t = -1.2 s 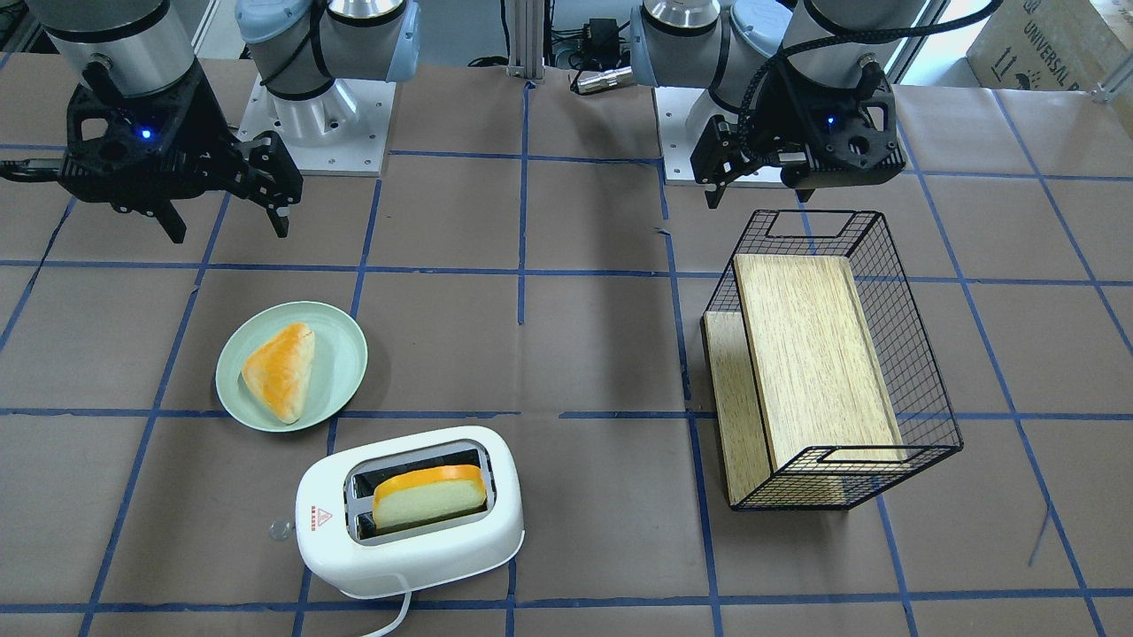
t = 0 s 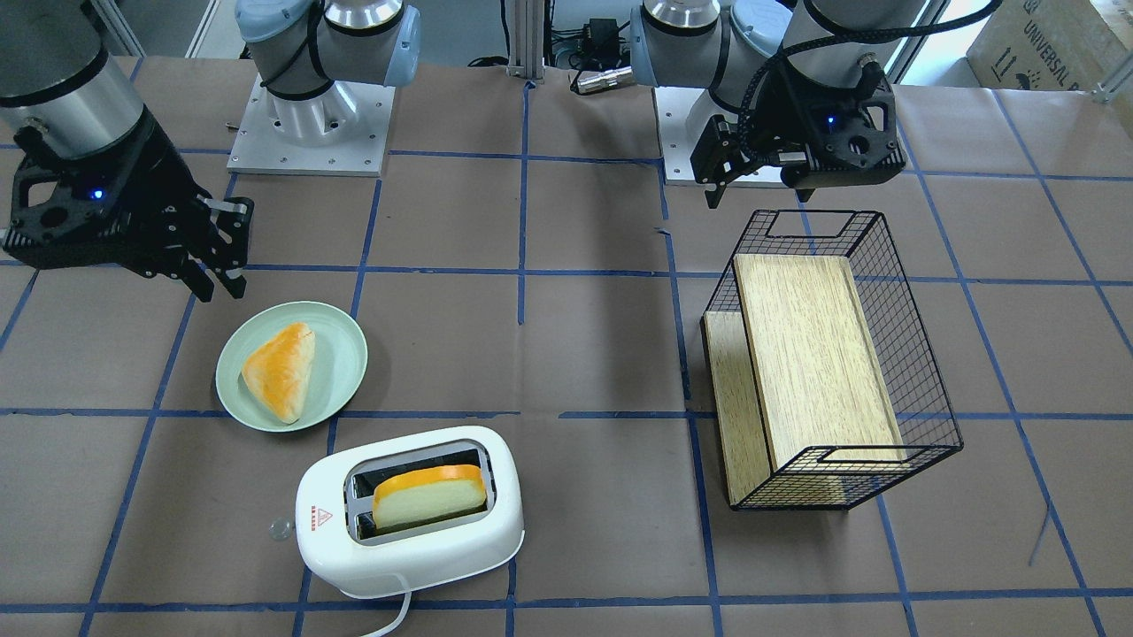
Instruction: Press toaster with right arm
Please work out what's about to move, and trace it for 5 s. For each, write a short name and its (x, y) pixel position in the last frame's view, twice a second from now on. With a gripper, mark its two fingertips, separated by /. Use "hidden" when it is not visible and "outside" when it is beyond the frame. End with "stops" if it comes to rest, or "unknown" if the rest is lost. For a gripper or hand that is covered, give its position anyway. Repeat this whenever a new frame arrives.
left gripper: (205, 299)/(239, 296) (228, 391)/(250, 385) (251, 482)/(262, 474) (266, 531)/(272, 523) (274, 538)/(281, 530) (281, 539)/(287, 531) (288, 540)/(294, 533) (292, 543)/(297, 536) (291, 549)/(296, 540) (247, 496)/(287, 485) (190, 425)/(275, 411)

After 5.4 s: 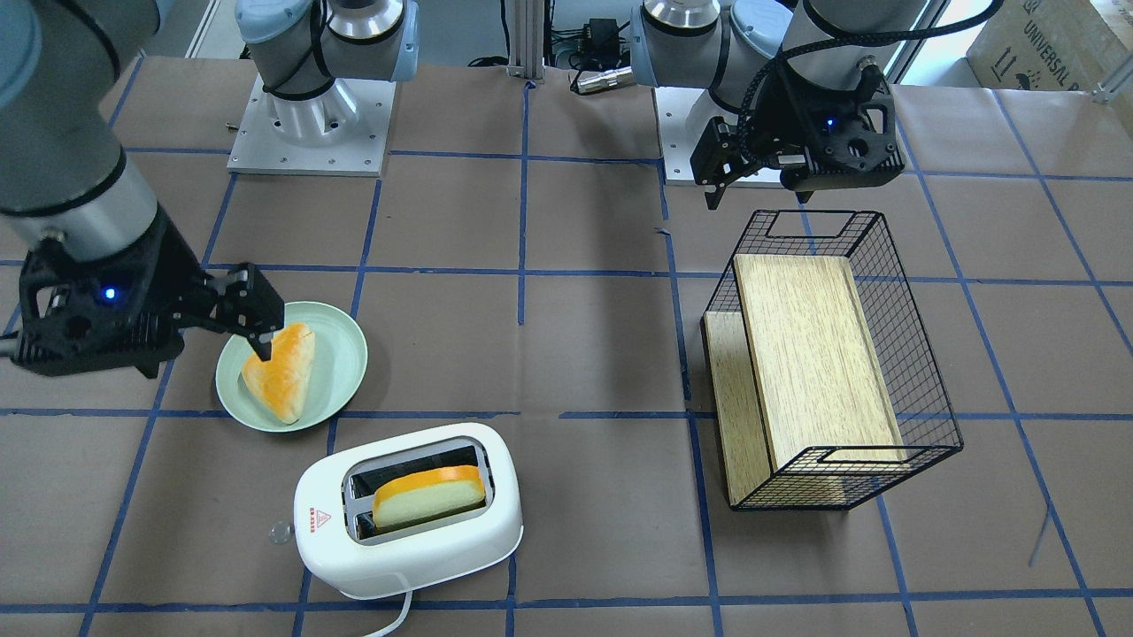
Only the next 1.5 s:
left gripper: (150, 375)/(267, 359) (162, 327)/(275, 313) (174, 280)/(283, 266) (182, 244)/(289, 232)

